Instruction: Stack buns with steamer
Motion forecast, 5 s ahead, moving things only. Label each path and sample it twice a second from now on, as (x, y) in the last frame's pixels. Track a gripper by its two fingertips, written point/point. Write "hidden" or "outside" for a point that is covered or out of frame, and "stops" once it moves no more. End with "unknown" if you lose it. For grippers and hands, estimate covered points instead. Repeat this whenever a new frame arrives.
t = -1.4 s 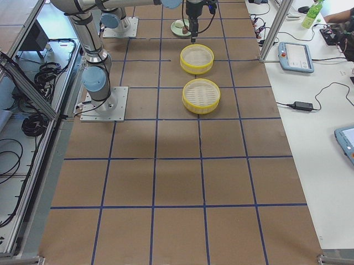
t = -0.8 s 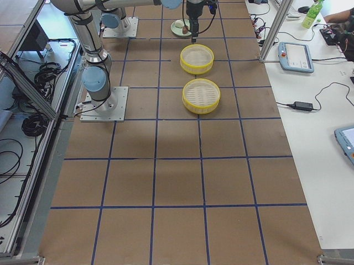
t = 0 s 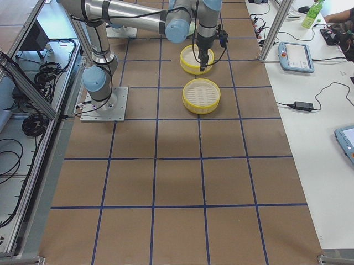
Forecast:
yellow steamer basket: (201, 96) (201, 96) (201, 96) (202, 96) (203, 95) (204, 95) (205, 91) (205, 76) (205, 60) (205, 47) (201, 50)
white bun: hidden hidden (179, 24) (180, 26) (185, 32) (190, 38) (194, 44) hidden hidden hidden hidden
right gripper: (202, 71)/(203, 67) (204, 94)/(205, 89) (204, 111)/(205, 105) (203, 114)/(203, 110) (204, 112)/(204, 109) (206, 110)/(206, 108) (207, 106)/(207, 103) (205, 89)/(205, 86) (203, 72)/(203, 69) (201, 57)/(201, 55) (198, 60)/(198, 57)
left gripper: outside outside (179, 26)/(181, 22) (181, 28)/(182, 24) (187, 34)/(187, 29) (193, 39)/(191, 35) (198, 42)/(194, 38) (195, 37)/(193, 32) (193, 31)/(191, 27) (190, 27)/(189, 23) (187, 30)/(187, 25)

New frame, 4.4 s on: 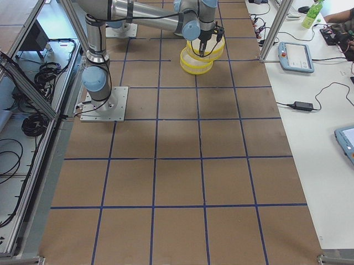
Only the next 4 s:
yellow steamer basket: (206, 46) (202, 49) (199, 51) stops
right gripper: (201, 57)/(201, 55) (198, 59)/(198, 57) (196, 61)/(196, 59) (195, 61)/(196, 59) (194, 63)/(195, 59) (193, 58)/(194, 54) (192, 49)/(192, 45) (190, 40)/(191, 36) (187, 38)/(187, 34)
left gripper: (191, 26)/(189, 23) (187, 29)/(187, 25) (187, 31)/(187, 27) (193, 32)/(192, 28) (197, 38)/(195, 34) outside outside outside outside

